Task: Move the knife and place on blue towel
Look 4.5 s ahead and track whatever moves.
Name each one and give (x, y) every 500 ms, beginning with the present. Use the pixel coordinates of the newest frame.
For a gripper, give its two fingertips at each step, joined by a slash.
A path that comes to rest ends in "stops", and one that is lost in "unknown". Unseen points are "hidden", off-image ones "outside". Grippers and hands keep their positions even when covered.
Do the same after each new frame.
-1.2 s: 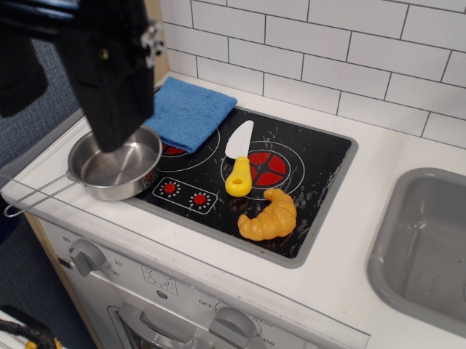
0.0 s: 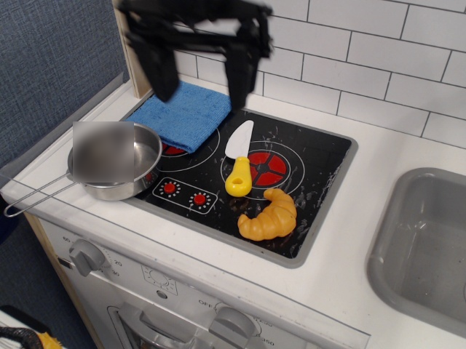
toy knife with yellow handle: (240, 159) (240, 159) (240, 159) (243, 159) (243, 148) (230, 107) (186, 57) (169, 75) (179, 93) (189, 104)
black robot gripper: (166, 99)/(238, 108) (209, 128)/(270, 136) (217, 164)/(273, 171) (220, 180)/(264, 185) (226, 166)/(259, 172) (213, 121)/(246, 127) (166, 73)/(194, 81) (145, 88)/(170, 97) (154, 103)/(181, 113) (161, 111)/(194, 121)

